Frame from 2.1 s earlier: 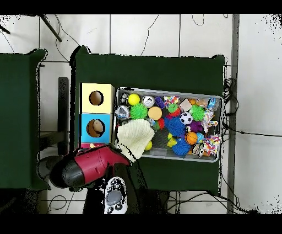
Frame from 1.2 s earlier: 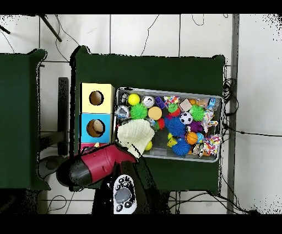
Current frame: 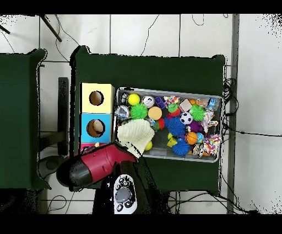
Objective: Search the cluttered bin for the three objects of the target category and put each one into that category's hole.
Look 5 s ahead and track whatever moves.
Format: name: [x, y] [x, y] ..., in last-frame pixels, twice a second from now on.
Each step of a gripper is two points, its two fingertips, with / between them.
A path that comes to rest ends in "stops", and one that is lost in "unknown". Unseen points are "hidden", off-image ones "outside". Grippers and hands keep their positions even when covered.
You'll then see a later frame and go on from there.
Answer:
gripper: [98, 147]/[107, 149] [103, 147]/[112, 149] [103, 150]/[113, 152] [102, 151]/[112, 153] [96, 157]/[105, 158] [95, 160]/[104, 161] [95, 160]/[104, 161] [96, 159]/[105, 160] [98, 152]/[107, 153] [98, 149]/[107, 151] [97, 149]/[106, 151]

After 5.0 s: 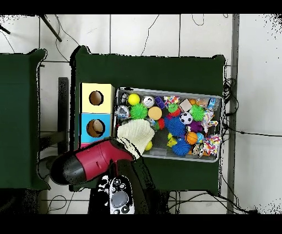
cream knitted cloth: [133, 142] [133, 142] [133, 142] [133, 142] [133, 142] [133, 142] [133, 142] [135, 143] [138, 143] [139, 143] [152, 144]
gripper: [97, 149]/[106, 151] [98, 146]/[107, 147] [113, 132]/[122, 134] [120, 130]/[126, 132] [120, 130]/[128, 132] [118, 129]/[127, 130] [118, 132]/[126, 133] [130, 133]/[138, 135] [136, 137]/[144, 138] [137, 137]/[145, 137] [156, 141]/[165, 141]

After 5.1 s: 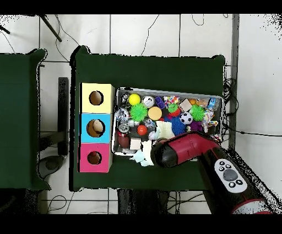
gripper: [160, 142]/[168, 142] [163, 143]/[171, 142] [160, 142]/[168, 141] [142, 146]/[150, 144] [139, 150]/[147, 148] [130, 151]/[139, 149] [123, 145]/[132, 145] [122, 136]/[132, 135] [119, 119]/[128, 119] [123, 104]/[132, 104] [130, 93]/[139, 93]

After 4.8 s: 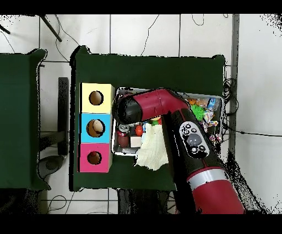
gripper: [127, 96]/[136, 96] [132, 94]/[141, 94] [136, 100]/[144, 100] [140, 100]/[149, 100] [141, 102]/[150, 103] [139, 114]/[147, 114] [139, 130]/[147, 130] [140, 136]/[148, 136] [139, 136]/[148, 137] [144, 126]/[153, 128] [151, 114]/[159, 116]

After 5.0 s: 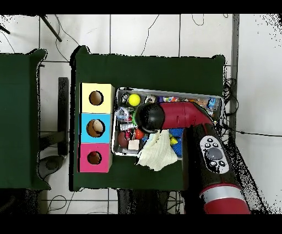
gripper: [151, 114]/[159, 116] [160, 103]/[168, 106] [171, 105]/[178, 109] [184, 111]/[191, 115] [186, 110]/[194, 114] [183, 108]/[191, 112] [186, 102]/[194, 105] [193, 96]/[201, 100] [202, 92]/[210, 97] [205, 96]/[212, 101] [205, 94]/[212, 98]

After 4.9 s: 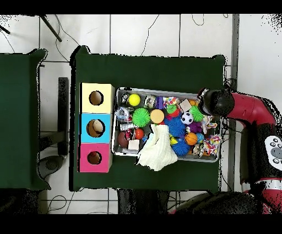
gripper: [205, 94]/[212, 98] [205, 94]/[212, 98] [206, 94]/[212, 99] [202, 94]/[209, 98] [195, 94]/[202, 98] [195, 94]/[203, 98] [195, 94]/[203, 98] [195, 95]/[203, 98] [195, 96]/[202, 99] [188, 109]/[196, 112] [187, 116]/[195, 120]

